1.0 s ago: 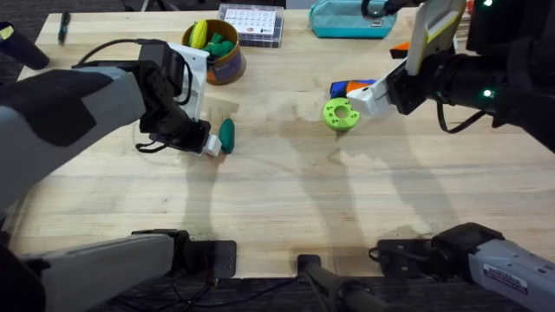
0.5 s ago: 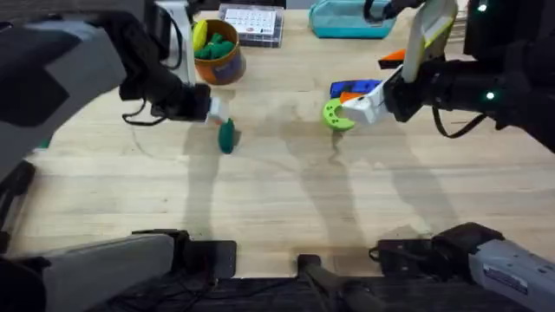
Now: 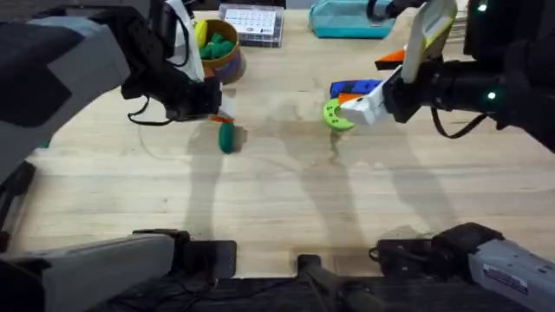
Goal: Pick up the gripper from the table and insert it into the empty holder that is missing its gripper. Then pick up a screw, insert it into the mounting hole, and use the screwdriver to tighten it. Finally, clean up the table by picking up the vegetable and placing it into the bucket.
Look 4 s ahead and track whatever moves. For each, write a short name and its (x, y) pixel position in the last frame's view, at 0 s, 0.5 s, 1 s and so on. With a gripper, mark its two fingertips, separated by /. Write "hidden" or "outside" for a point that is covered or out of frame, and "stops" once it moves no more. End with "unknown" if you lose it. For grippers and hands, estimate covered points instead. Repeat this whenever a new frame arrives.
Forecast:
green toy cucumber: (226, 136) (226, 136) (226, 113) (225, 91) (224, 70) (222, 58) (220, 45) (221, 37) (225, 32)
left gripper: (232, 120)/(185, 116) (253, 127)/(204, 123) (247, 109)/(208, 109) (241, 92)/(212, 94) (235, 75)/(214, 80) (232, 60)/(211, 66) (229, 46)/(208, 53) (227, 35)/(199, 46) (221, 28)/(186, 43)

